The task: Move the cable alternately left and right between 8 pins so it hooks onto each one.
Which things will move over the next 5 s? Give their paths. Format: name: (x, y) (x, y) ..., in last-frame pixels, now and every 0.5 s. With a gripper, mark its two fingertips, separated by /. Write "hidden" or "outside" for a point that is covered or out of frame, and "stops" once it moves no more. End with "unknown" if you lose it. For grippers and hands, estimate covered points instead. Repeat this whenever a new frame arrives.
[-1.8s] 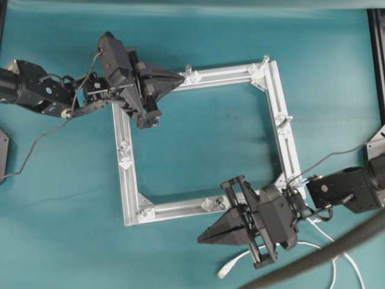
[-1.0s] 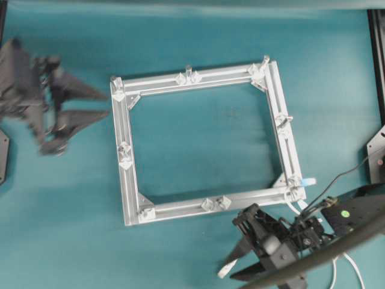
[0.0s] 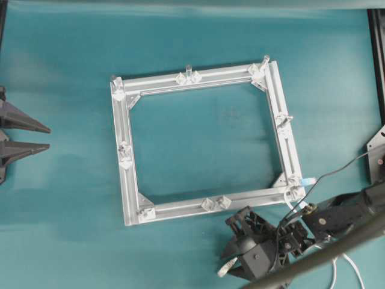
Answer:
white cable: (319, 259) (318, 254) (314, 249) (300, 245) (288, 243) (286, 247) (281, 249) (276, 250) (270, 247) (264, 244) (259, 241)
right gripper: (220, 258)/(227, 272) (233, 234)/(237, 244) (237, 208)/(239, 215) (210, 173)/(210, 181) (187, 157)/(185, 164) (177, 200)/(175, 207) (167, 234)/(165, 241) (155, 243)/(152, 250) (137, 227)/(134, 233) (119, 211)/(116, 216) (110, 194)/(107, 199)

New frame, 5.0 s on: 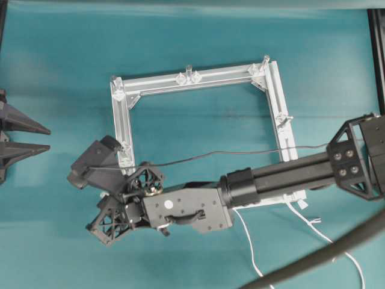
white cable: (259, 241) (259, 237) (258, 233) (255, 226) (246, 217) (239, 213) (232, 211) (225, 208) (219, 202) (211, 193) (207, 187)
right gripper: (109, 194)/(106, 200) (129, 175)/(125, 181) (150, 157)/(146, 162) (165, 139)/(160, 144) (156, 117)/(151, 122) (132, 108)/(128, 112) (107, 106)/(103, 111) (87, 103)/(83, 108) (90, 82)/(86, 87) (87, 58)/(83, 63) (91, 45)/(87, 50)

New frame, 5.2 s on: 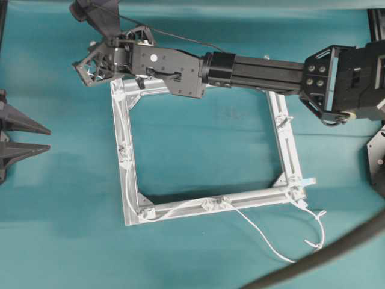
white cable: (207, 187) (207, 185) (206, 181) (205, 177) (204, 174) (202, 171) (200, 167) (199, 168) (197, 166) (195, 158) (192, 150)
left gripper: (51, 133)/(51, 148) (51, 134)/(51, 147) (51, 130)/(50, 145) (50, 127)/(50, 143) (49, 124)/(49, 141) (50, 126)/(50, 143) (52, 132)/(51, 148) stops
right gripper: (96, 44)/(92, 49) (112, 52)/(108, 57) (130, 65)/(126, 70) (148, 79)/(144, 84) (165, 92)/(161, 97) (171, 105)/(167, 111) (183, 104)/(179, 109) (175, 115)/(170, 121) (176, 126)/(173, 132) (215, 98)/(213, 104) (233, 70)/(231, 75)

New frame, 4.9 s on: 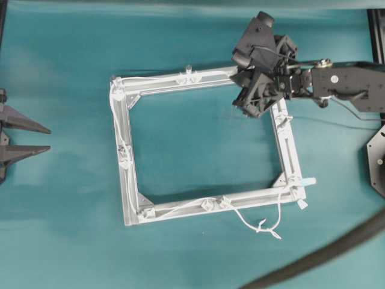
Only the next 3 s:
white cable: (192, 151) (190, 147) (188, 143) (187, 139) (189, 133) stops
right gripper: (232, 72)/(230, 78) (238, 61)/(235, 66) (243, 50)/(241, 55) (254, 41)/(252, 47) (281, 45)/(278, 50) (279, 60)/(276, 66) (276, 75)/(273, 82)

